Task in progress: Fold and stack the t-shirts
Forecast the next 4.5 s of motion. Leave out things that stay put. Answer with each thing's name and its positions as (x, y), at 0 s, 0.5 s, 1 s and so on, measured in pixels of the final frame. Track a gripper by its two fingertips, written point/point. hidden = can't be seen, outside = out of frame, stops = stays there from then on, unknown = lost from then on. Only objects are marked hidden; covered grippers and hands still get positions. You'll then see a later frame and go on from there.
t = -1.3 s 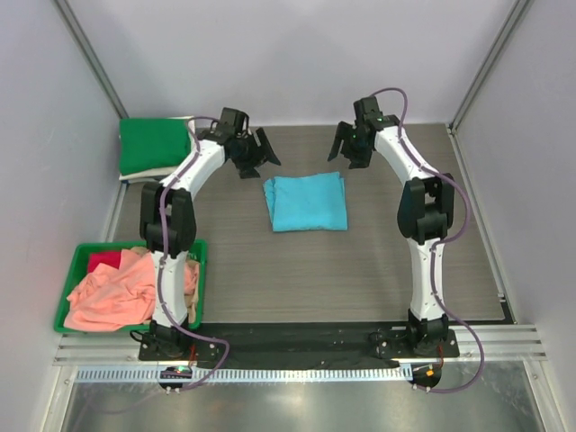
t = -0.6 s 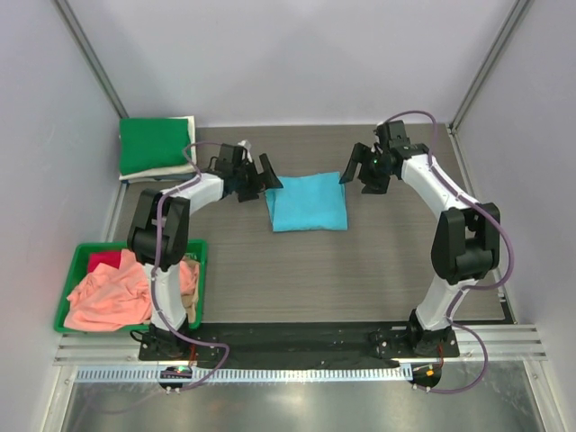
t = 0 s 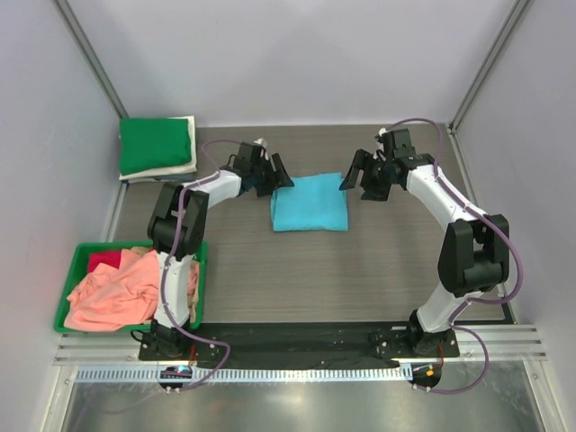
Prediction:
folded turquoise t-shirt: (309, 203) (305, 200) (240, 169) (200, 141) (177, 122) (166, 118) (163, 127) (161, 135) stops
robot's left gripper: (278, 192)/(294, 185) (287, 187)/(287, 187) (231, 149)/(231, 149) (192, 112)/(192, 111) (170, 96)/(170, 96) (154, 90)/(154, 90) (145, 101)/(146, 101) (124, 118)/(144, 105) (107, 108)/(132, 91) (153, 139)/(174, 128)
robot's right gripper: (341, 188)/(361, 197) (340, 198)/(359, 208) (339, 203)/(356, 213) (338, 204)/(354, 214) (336, 206)/(352, 216) (333, 209)/(350, 219) (331, 216)/(348, 226) (326, 227)/(344, 236) (317, 234)/(335, 241) (320, 239)/(339, 246)

